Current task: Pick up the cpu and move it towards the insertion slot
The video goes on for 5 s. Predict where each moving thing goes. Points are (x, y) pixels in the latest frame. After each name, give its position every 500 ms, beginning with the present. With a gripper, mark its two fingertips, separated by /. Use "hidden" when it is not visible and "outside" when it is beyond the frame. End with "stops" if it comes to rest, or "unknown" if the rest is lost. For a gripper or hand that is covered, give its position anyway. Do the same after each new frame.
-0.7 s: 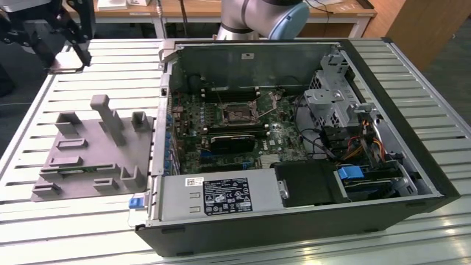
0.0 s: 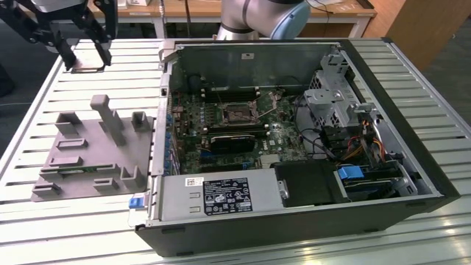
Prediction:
square silver CPU: (88, 62) (102, 62) (115, 62) (127, 61) (139, 61) (152, 61) (164, 60) (177, 60) (190, 60) (204, 59) (216, 59)
gripper: (105, 61)/(74, 63) (120, 61)/(89, 63) (132, 61)/(102, 62) (145, 60)/(115, 62) (158, 60)/(128, 62) (170, 60)/(141, 61) (181, 60)/(153, 61) (193, 59)/(165, 61) (205, 59)/(177, 61) (218, 59)/(190, 60) (231, 59)/(203, 61)

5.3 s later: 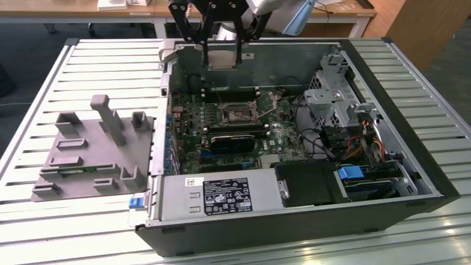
square silver CPU: (222, 60) (234, 61) (242, 61) (246, 61) (249, 60) (253, 60) (256, 59) (255, 57) stops
gripper: (237, 60)/(210, 61) (249, 61)/(222, 62) (258, 62)/(232, 62) (264, 62)/(239, 63) (268, 62)/(243, 63) (269, 62)/(245, 63) (268, 60)/(244, 61) (267, 58)/(244, 59) (267, 57)/(244, 59) (264, 58)/(242, 59) (262, 58)/(241, 59)

